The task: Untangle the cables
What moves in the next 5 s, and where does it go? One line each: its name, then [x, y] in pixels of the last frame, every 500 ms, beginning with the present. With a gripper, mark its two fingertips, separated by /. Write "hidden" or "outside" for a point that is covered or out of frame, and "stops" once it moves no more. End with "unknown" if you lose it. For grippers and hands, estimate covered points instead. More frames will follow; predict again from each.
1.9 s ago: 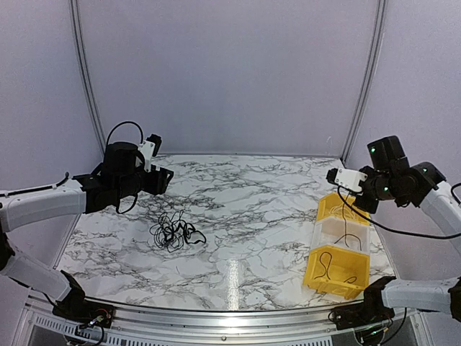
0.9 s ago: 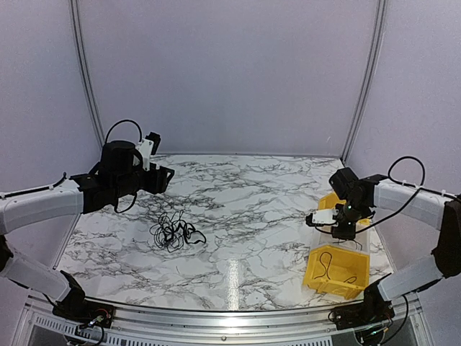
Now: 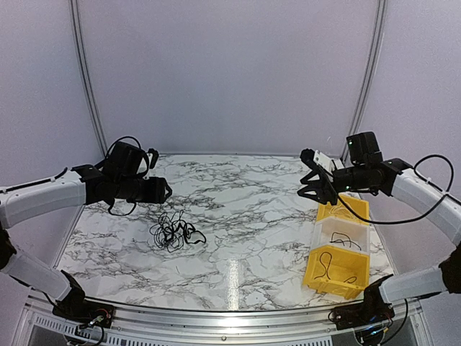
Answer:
thin black cable: [171, 226] [171, 226] [171, 226] [172, 219] [183, 179] [190, 181] [195, 178] [197, 170] [202, 152] [236, 139] [266, 119]
robot's left gripper: [156, 192]/[171, 192] [169, 217]/[185, 219] [176, 213]/[183, 214] [178, 198]/[178, 198] [183, 152]/[183, 152] [190, 156]/[190, 156] [189, 160]/[193, 162] [181, 170]/[191, 172] [164, 180]/[174, 178] [158, 183]/[169, 182] [151, 190]/[169, 191]
robot's right gripper: [299, 193]/[303, 182] [290, 205]/[293, 196] [290, 205]/[293, 196] [287, 203]/[290, 194] [238, 153]/[242, 135] [206, 175]/[211, 163] [199, 162]/[199, 162] [199, 156]/[199, 156] [218, 137]/[218, 137] [284, 109]/[284, 108] [324, 79]/[324, 79]

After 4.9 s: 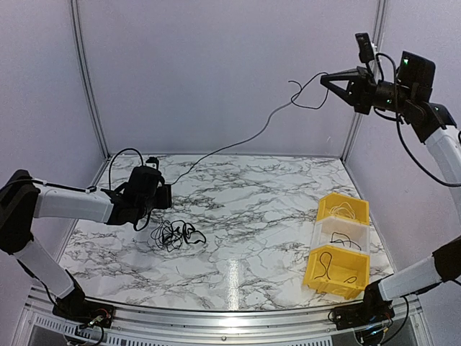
thin black cable: [263, 120] [291, 107] [326, 128] [323, 132] [350, 160] [341, 183] [337, 199] [337, 218] [335, 228] stops
robot's left gripper: [151, 190]/[169, 190] [150, 169]/[173, 171] [153, 180]/[173, 181] [155, 171]/[175, 171] [156, 172]/[175, 172] [156, 172]/[174, 172] [156, 173]/[174, 174] [157, 174]/[175, 174] stops
robot's right gripper: [322, 80]/[322, 80] [343, 74]/[343, 74] [357, 73]/[357, 73] [358, 103]/[358, 103] [363, 113]/[363, 113] [363, 148]/[363, 148] [363, 164]/[363, 164] [365, 204]/[365, 204] [348, 242]/[348, 241] [348, 242]/[348, 242] [352, 226]/[356, 209]

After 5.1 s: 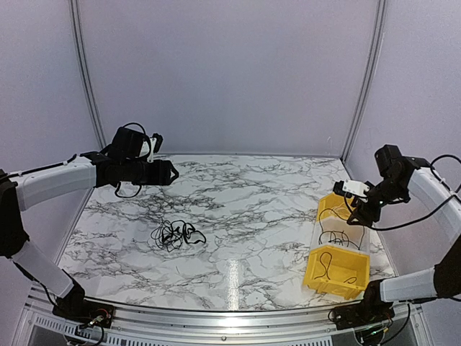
robot's left gripper: [160, 175]/[177, 175] [161, 176]/[178, 175] [161, 176]/[178, 175] [162, 176]/[179, 176] [163, 177]/[179, 176] [163, 177]/[179, 176] [161, 176]/[178, 175] [160, 191]/[176, 191] [145, 225]/[161, 226] [156, 220]/[160, 221] [153, 213]/[165, 214]
robot's right gripper: [349, 223]/[353, 206] [332, 214]/[337, 203] [330, 209]/[330, 207] [339, 217]/[339, 217] [341, 235]/[341, 235] [339, 236]/[340, 235] [350, 214]/[356, 205] [317, 204]/[322, 195] [309, 212]/[312, 204] stops

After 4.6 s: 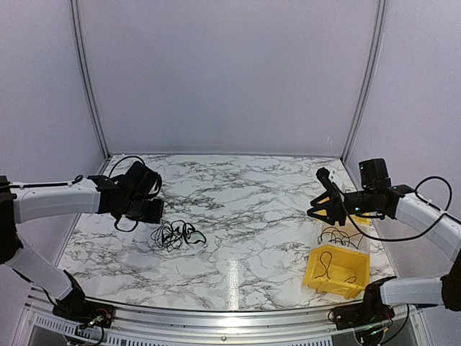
long thin black cable: [166, 236] [165, 230] [165, 223] [175, 156] [193, 190] [213, 209] [216, 209] [212, 207] [207, 205] [206, 204] [205, 189]
robot's left gripper: [157, 214]/[157, 214] [156, 221]/[165, 222] [161, 195]/[161, 195] [153, 94]/[153, 94] [195, 163]/[195, 163] [210, 164]/[210, 164] [208, 162]/[208, 162] [205, 162]/[205, 162] [206, 159]/[206, 159] [202, 160]/[202, 160] [185, 155]/[185, 155]
robot's right gripper: [308, 213]/[311, 204] [308, 214]/[311, 205] [308, 213]/[311, 205] [298, 150]/[302, 140] [242, 156]/[245, 142] [225, 171]/[224, 157] [223, 169]/[222, 164] [224, 175]/[223, 168] [221, 172]/[221, 163] [222, 169]/[222, 168] [258, 147]/[258, 147]

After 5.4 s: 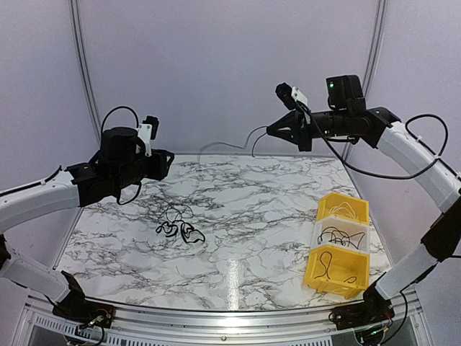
long thin black cable: [204, 175] [275, 204] [275, 206] [275, 207] [274, 205] [273, 204] [255, 191] [249, 188] [257, 200] [265, 211] [282, 214]
robot's left gripper: [162, 155]/[174, 157] [188, 187]/[201, 190] [226, 206]/[236, 205] [256, 209]/[265, 210] [261, 210]/[264, 211] [260, 215]/[261, 215] [224, 188]/[224, 188] [188, 167]/[188, 167] [179, 162]/[179, 162] [184, 189]/[187, 188] [208, 201]/[216, 201]
robot's right gripper: [268, 132]/[268, 131] [293, 165]/[293, 164] [296, 165]/[296, 165] [296, 171]/[296, 171] [295, 173]/[296, 173] [295, 173]/[295, 173] [310, 174]/[310, 173] [336, 182]/[336, 182] [331, 181]/[331, 181] [327, 184]/[327, 184] [321, 175]/[321, 175]

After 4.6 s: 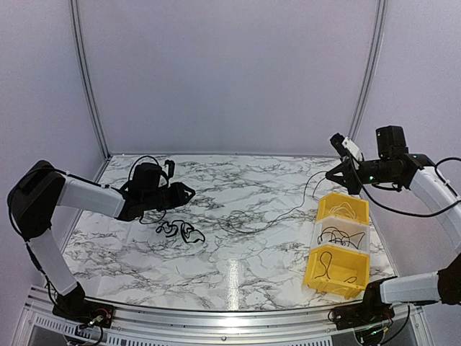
long thin black cable: [267, 214] [287, 214] [297, 214] [297, 214] [272, 195] [233, 171] [220, 174] [223, 185] [231, 195] [255, 208] [287, 204]
robot's left gripper: [188, 195]/[194, 193] [222, 204]/[231, 205] [257, 235]/[265, 233] [271, 234]/[273, 233] [231, 208]/[231, 208] [140, 160]/[140, 160] [96, 158]/[96, 158] [68, 153]/[68, 153] [102, 141]/[102, 141] [187, 124]/[187, 124] [248, 108]/[248, 108]
robot's right gripper: [327, 176]/[327, 176] [321, 171]/[321, 171] [320, 171]/[320, 171] [321, 169]/[321, 169] [324, 167]/[324, 167] [339, 168]/[339, 168] [347, 171]/[347, 171] [360, 174]/[360, 174] [364, 167]/[364, 167] [361, 205]/[361, 205] [358, 219]/[358, 219]

